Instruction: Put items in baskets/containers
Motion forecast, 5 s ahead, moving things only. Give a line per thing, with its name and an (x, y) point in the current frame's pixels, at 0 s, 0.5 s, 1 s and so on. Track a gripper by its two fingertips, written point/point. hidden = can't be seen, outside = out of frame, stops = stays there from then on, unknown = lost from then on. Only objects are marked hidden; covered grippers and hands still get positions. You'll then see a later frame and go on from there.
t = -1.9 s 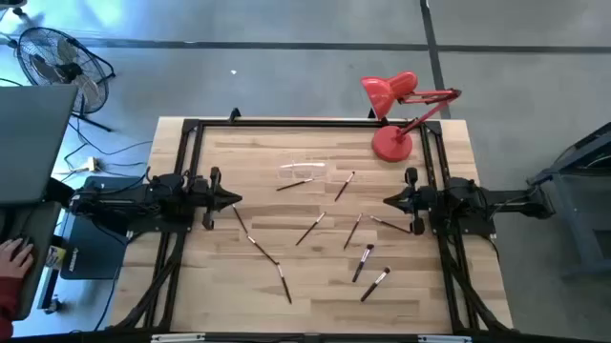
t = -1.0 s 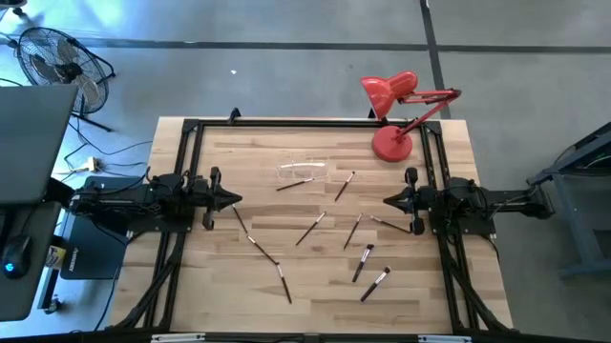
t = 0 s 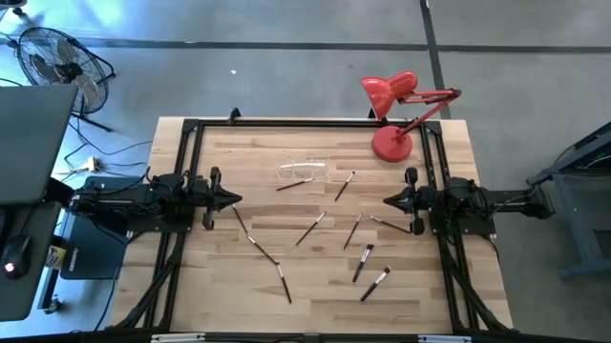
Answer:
robot's left gripper: (243, 200)/(243, 200) (243, 200)/(243, 200) (242, 203)/(242, 203) (246, 179)/(246, 179) (269, 174)/(269, 174) (243, 208)/(244, 208) (228, 215)/(234, 214) (230, 207)/(236, 204) stops

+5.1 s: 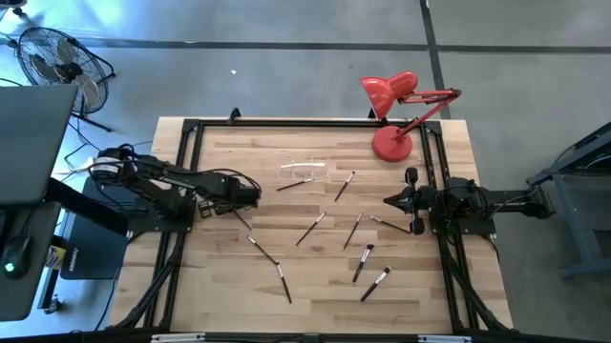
slim makeup brush with round black head: (238, 214) (235, 216) (243, 218) (248, 216) (248, 216) (249, 216) (250, 216) (252, 214) stops
robot's left gripper: (229, 209)/(236, 207) (234, 208)/(236, 207) (244, 204)/(244, 204) (249, 201)/(249, 201) (253, 205)/(258, 206) (248, 203)/(256, 204) (249, 205)/(254, 206) (253, 203)/(253, 203) (260, 198)/(260, 198) (262, 202)/(262, 202) (289, 208)/(289, 208)

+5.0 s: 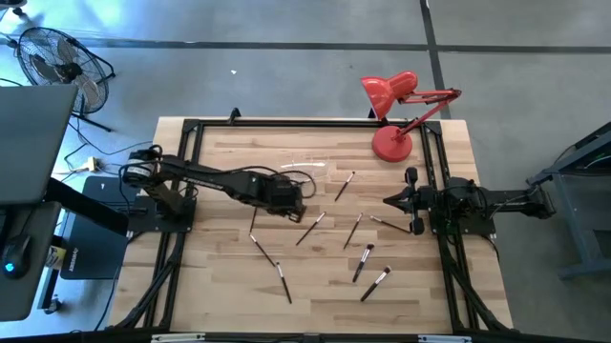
slim makeup brush with round black head: (255, 213) (255, 213) (255, 213) (255, 213) (255, 213) (255, 213) (274, 226) (286, 237) (293, 237) (301, 235) (301, 236)
thin makeup brush with silver ferrule: (311, 229) (311, 229) (311, 229) (311, 229) (311, 229) (311, 229) (315, 232) (327, 241) (337, 248) stops
robot's left gripper: (289, 208)/(289, 208) (298, 237)/(298, 237) (276, 247)/(276, 247) (255, 227)/(255, 227) (254, 220)/(256, 221) (253, 220)/(258, 223) (274, 237)/(274, 237) (284, 241)/(284, 242) (284, 242)/(284, 242) stops
robot's right gripper: (384, 202)/(384, 201) (384, 201)/(384, 201) (377, 205)/(377, 205) (361, 227)/(361, 227) (355, 231)/(356, 230) (363, 223)/(363, 222) (350, 226)/(350, 226) (331, 233)/(331, 224) (322, 239)/(320, 231) (321, 234)/(318, 227) (322, 230)/(321, 229)

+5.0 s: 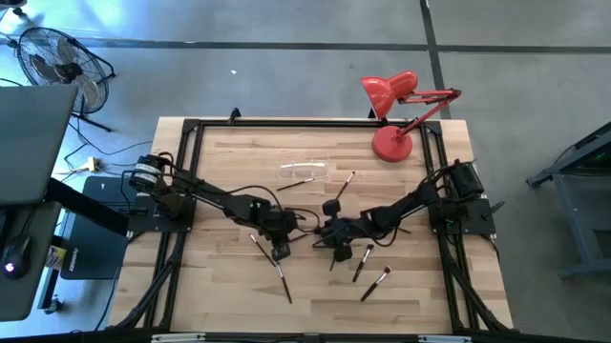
slim makeup brush with round black head: (301, 236) (303, 234) (305, 229) (305, 229) (301, 232) (298, 233) (297, 233) (297, 234) (305, 225) (295, 179) (279, 151)
robot's left gripper: (289, 242)/(289, 242) (292, 236)/(292, 236) (295, 229)/(296, 235) (294, 232)/(297, 240) (296, 232)/(298, 239) (300, 237)/(300, 240) (300, 239)/(300, 239) (301, 236)/(301, 237) (313, 224)/(313, 225) (301, 182)/(301, 182) (289, 147)/(290, 147)
robot's right gripper: (322, 230)/(321, 229) (322, 227)/(322, 227) (324, 224)/(324, 224) (322, 225)/(322, 225) (319, 224)/(319, 224) (317, 228)/(317, 228) (318, 228)/(318, 227) (345, 228)/(345, 220) (367, 227)/(367, 227) (371, 220)/(371, 220) (372, 193)/(372, 193)

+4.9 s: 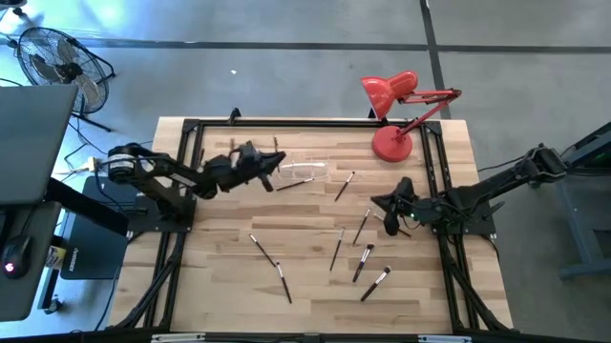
slim makeup brush with round black head: (277, 154) (286, 139) (288, 144) (289, 151) (289, 154) (288, 157) stops
robot's left gripper: (286, 152)/(286, 152) (294, 139)/(294, 139) (297, 145)/(297, 146) (296, 148)/(297, 150) (296, 150)/(297, 152) (295, 153)/(295, 155) (295, 154)/(296, 155) (303, 152)/(303, 153) (304, 149)/(306, 156) (303, 144)/(306, 154) (297, 121)/(303, 131)
robot's right gripper: (371, 198)/(371, 198) (372, 185)/(372, 185) stops

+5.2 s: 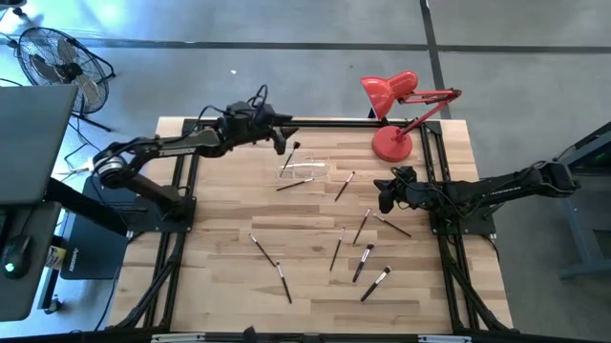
thin black makeup brush: (362, 227) (362, 227) (362, 227) (362, 227) (362, 227) (362, 227) (362, 227) (362, 227) (362, 227) (358, 224) (352, 219)
thick black and silver makeup brush: (375, 285) (375, 285) (375, 285) (375, 285) (375, 285) (375, 285) (375, 285) (380, 286) (385, 286) (375, 252) (355, 194)
robot's left gripper: (294, 119)/(300, 128) (303, 162)/(304, 163) (274, 203)/(274, 203) (254, 207)/(254, 207) (256, 206)/(256, 206) (262, 208)/(262, 208) stops
robot's right gripper: (373, 182)/(373, 182) (373, 184)/(373, 184) (372, 184)/(373, 184) (364, 186)/(364, 186) (364, 227)/(364, 227) (381, 270)/(387, 270) (376, 279)/(385, 279) (381, 279)/(389, 279) (381, 272)/(384, 270) (370, 252)/(371, 252) (351, 191)/(353, 190)

